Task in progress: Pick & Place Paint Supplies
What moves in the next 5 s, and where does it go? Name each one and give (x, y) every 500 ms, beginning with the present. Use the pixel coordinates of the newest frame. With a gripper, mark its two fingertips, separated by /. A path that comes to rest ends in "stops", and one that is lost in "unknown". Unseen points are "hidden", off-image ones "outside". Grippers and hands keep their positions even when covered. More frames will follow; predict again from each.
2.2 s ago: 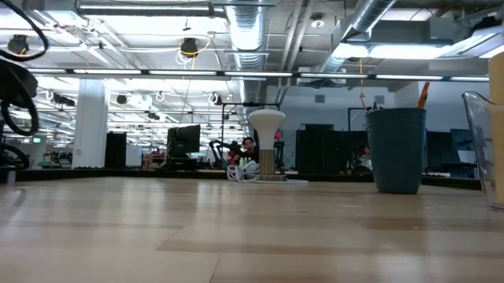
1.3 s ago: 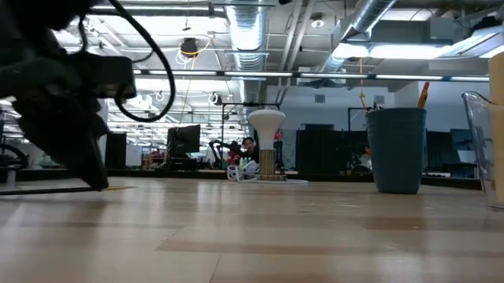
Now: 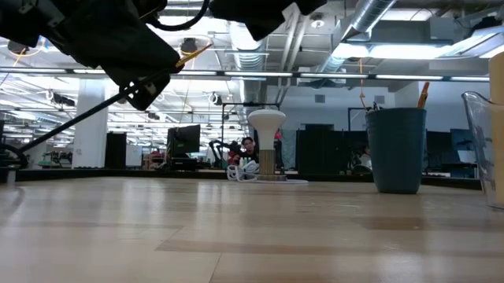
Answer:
black paintbrush with orange bristles: (114, 99) (128, 76) (134, 69) (140, 62) (143, 68) (147, 77) (230, 67) (321, 54) (356, 49) (394, 66) (422, 101)
blue cup: (396, 150) (396, 150) (396, 150) (396, 150) (396, 150) (396, 150) (396, 150) (396, 150) (396, 150) (396, 150) (410, 151)
robot's left gripper: (179, 64)/(179, 64) (188, 37)/(188, 37) (197, 18)/(197, 18) (199, 17)/(199, 17) (199, 15)/(199, 15) (200, 13)/(200, 13) outside (149, 11)/(147, 8) (149, 3)/outside outside outside
robot's right gripper: outside/(214, 10) outside/(204, 25) outside/(202, 19) outside/(203, 12) (208, 4)/(205, 8) (210, 22)/(210, 22) (248, 43)/(248, 43) (340, 29)/(340, 29) outside (400, 30)/(400, 30) (420, 67)/(420, 67)

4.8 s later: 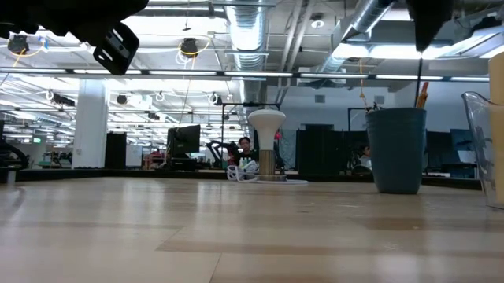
black paintbrush with orange bristles: (418, 85) (418, 108) (409, 130) (409, 135) (409, 138) stops
blue cup: (396, 150) (412, 151) stops
robot's left gripper: outside outside outside outside outside outside outside outside outside (180, 3)/outside (180, 3)/(179, 0)
robot's right gripper: (416, 51)/(416, 51) (413, 74)/(413, 74) (400, 89)/(400, 89) (395, 91)/(395, 91) (395, 90)/(397, 92) (388, 65)/(391, 69) (381, 31)/(386, 37) outside outside (390, 14)/(382, 23) (391, 52)/(385, 59)

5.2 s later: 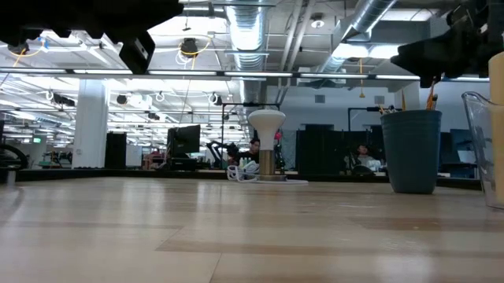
robot's left gripper: (180, 4)/(179, 1) (180, 5)/(179, 2) (183, 8)/(182, 6) (188, 5)/(187, 2) outside outside outside (126, 2)/(126, 2) (107, 17)/(107, 17) (111, 55)/(111, 55) (112, 78)/(111, 77)
robot's right gripper: (395, 51)/(389, 58) (393, 57)/(387, 63) (391, 60)/(386, 67) (391, 61)/(386, 67) (391, 59)/(386, 66) (389, 70)/(388, 71) (390, 66)/(390, 67) stops

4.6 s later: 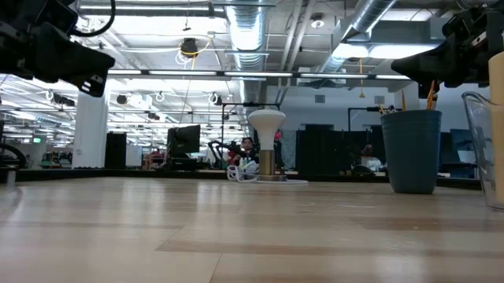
robot's left gripper: (111, 61)/(111, 61) (112, 80)/(111, 80) stops

